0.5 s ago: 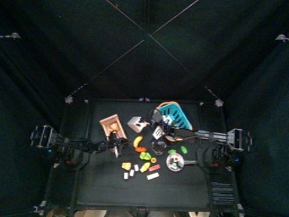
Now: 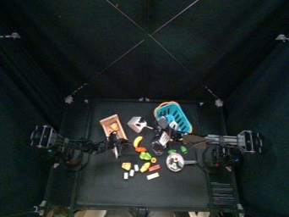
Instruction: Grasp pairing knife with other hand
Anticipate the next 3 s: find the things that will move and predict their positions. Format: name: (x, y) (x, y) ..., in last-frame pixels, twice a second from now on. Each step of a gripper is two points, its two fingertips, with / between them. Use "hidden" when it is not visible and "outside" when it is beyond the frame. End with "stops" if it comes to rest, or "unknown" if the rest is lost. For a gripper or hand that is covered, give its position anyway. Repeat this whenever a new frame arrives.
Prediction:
paring knife: (153, 129) (154, 136) (156, 143) (154, 153) (152, 158) (150, 159) (148, 158)
left gripper: (131, 142)/(131, 144) (132, 145)/(132, 146) (133, 148)/(133, 149) (133, 146)/(133, 147) (136, 142)/(134, 149) (138, 146)/(133, 155) (140, 152)/(134, 159)
right gripper: (154, 130)/(155, 128) (156, 138)/(158, 136) (159, 146)/(160, 144) (156, 155)/(157, 153) (154, 160)/(155, 159) (152, 161)/(153, 159) (150, 161)/(151, 159)

